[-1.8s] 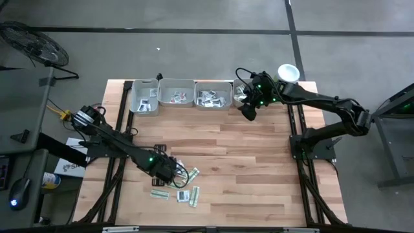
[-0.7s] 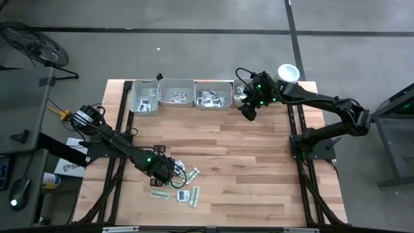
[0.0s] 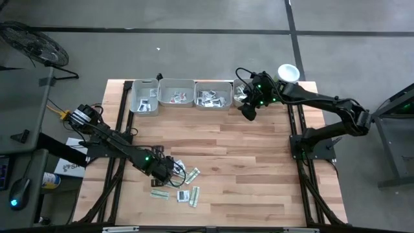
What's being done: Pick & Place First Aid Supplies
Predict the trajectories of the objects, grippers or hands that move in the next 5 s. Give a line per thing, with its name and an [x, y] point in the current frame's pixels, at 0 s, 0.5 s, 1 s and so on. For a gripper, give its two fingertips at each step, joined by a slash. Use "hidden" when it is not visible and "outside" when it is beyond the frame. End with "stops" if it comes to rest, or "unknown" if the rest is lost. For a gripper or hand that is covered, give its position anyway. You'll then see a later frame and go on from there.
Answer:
robot's left gripper: [163, 165]/[163, 165] [161, 159]/[161, 159] [154, 142]/[154, 142] [146, 116]/[146, 116] [146, 100]/[146, 100] [146, 98]/[146, 98] [148, 104]/[148, 104] [146, 105]/[150, 106] [156, 113]/[160, 115] [164, 125]/[167, 128] [174, 143]/[175, 148]

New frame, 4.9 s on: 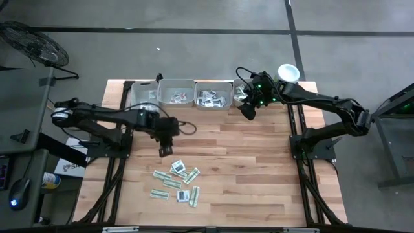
robot's left gripper: [172, 140]/[173, 145] [178, 153]/[177, 158] [183, 156]/[181, 163] [181, 156]/[180, 163] [181, 159]/[180, 161] [180, 160]/[180, 160] [190, 147]/[190, 147] [206, 122]/[206, 122] [210, 99]/[210, 99] [210, 99]/[210, 99] [213, 98]/[213, 98]
robot's right gripper: [238, 108]/[241, 102] [237, 109]/[241, 102] [238, 109]/[241, 103] [238, 109]/[241, 103] [238, 109]/[241, 103] [238, 109]/[241, 103] [238, 108]/[241, 102] [238, 108]/[241, 102] [236, 108]/[239, 102] [230, 122]/[232, 116] [239, 130]/[240, 124]

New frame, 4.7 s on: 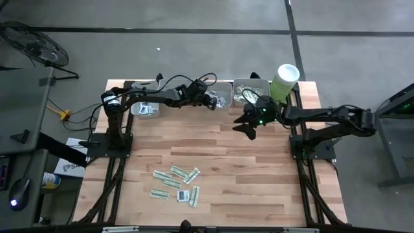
robot's left gripper: [211, 98]/[211, 98] [211, 97]/[211, 97] [207, 100]/[207, 100] [208, 99]/[209, 99] [213, 95]/[215, 97] [201, 106]/[202, 109] [188, 123]/[189, 127] [174, 154]/[173, 158] [182, 173]/[181, 177] [184, 185]/[181, 188] [191, 186]/[183, 193]
robot's right gripper: [232, 128]/[233, 122] [246, 130]/[246, 125] [252, 136]/[252, 130] [251, 139]/[251, 133] [251, 140]/[251, 133] [251, 140]/[251, 133] [252, 141]/[252, 134] stops

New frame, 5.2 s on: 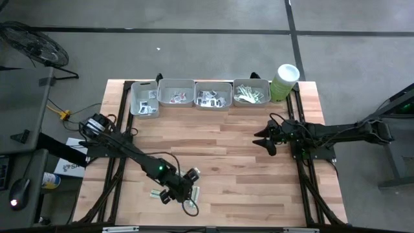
square white and blue packet: hidden [184, 195] [184, 196] [187, 189] [199, 164] [211, 122] [210, 93] [211, 94] stops
robot's left gripper: [193, 190]/[185, 195] [188, 192]/[183, 196] [183, 194]/[183, 195] [186, 186]/[186, 186] [200, 160]/[200, 160] [209, 118]/[209, 118] [208, 86]/[208, 86] [210, 88]/[210, 88] [210, 90]/[212, 91] [210, 98]/[213, 100] [182, 119]/[183, 121]

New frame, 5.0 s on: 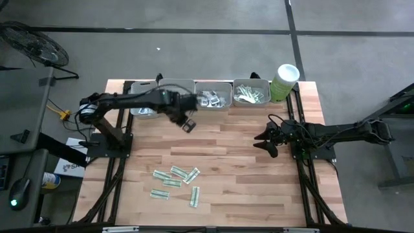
green and white wrapped bandage: [162, 175] [162, 175] [162, 175] [162, 175] [162, 175] [162, 175] [162, 175] [166, 172] [176, 153] [188, 133] [197, 120]
robot's left gripper: [182, 119]/[183, 121] [164, 140]/[166, 140] [156, 161]/[160, 162] [152, 168]/[159, 170] [152, 172]/[159, 174] [153, 174]/[158, 176] [155, 174]/[156, 174] [160, 172]/[160, 172] [169, 155]/[169, 155] [180, 134]/[180, 134] [189, 121]/[189, 121]
robot's right gripper: [253, 146]/[254, 139] [253, 146]/[254, 140] [253, 146]/[254, 140] [253, 146]/[254, 140] [253, 146]/[254, 140] [253, 144]/[254, 139] [253, 144]/[254, 138] [253, 144]/[254, 138] [250, 136]/[251, 131] [250, 130]/[250, 123] [235, 126]/[236, 118]

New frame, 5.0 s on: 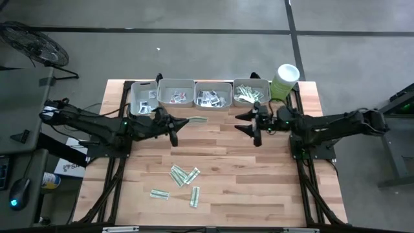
green and white wrapped bandage: [197, 120] [198, 121] [199, 122] [204, 117] [209, 112] hidden hidden hidden hidden hidden hidden
robot's left gripper: [189, 121]/[189, 121] [190, 121]/[190, 121] [190, 122]/[190, 122] [190, 124]/[190, 124] [187, 117]/[190, 123] [175, 114]/[179, 120] [173, 117]/[177, 122] [173, 117]/[177, 122] [172, 120]/[176, 125] [165, 151]/[169, 155] [166, 164]/[169, 169]
robot's right gripper: [235, 126]/[236, 118] [211, 127]/[211, 118] [202, 125]/[203, 118] [203, 123]/[203, 123] [206, 121]/[206, 121] [232, 101]/[232, 101] [248, 89]/[248, 89] [248, 88]/[249, 88] [243, 89]/[248, 88] [228, 106]/[230, 103] [225, 113]/[227, 110]

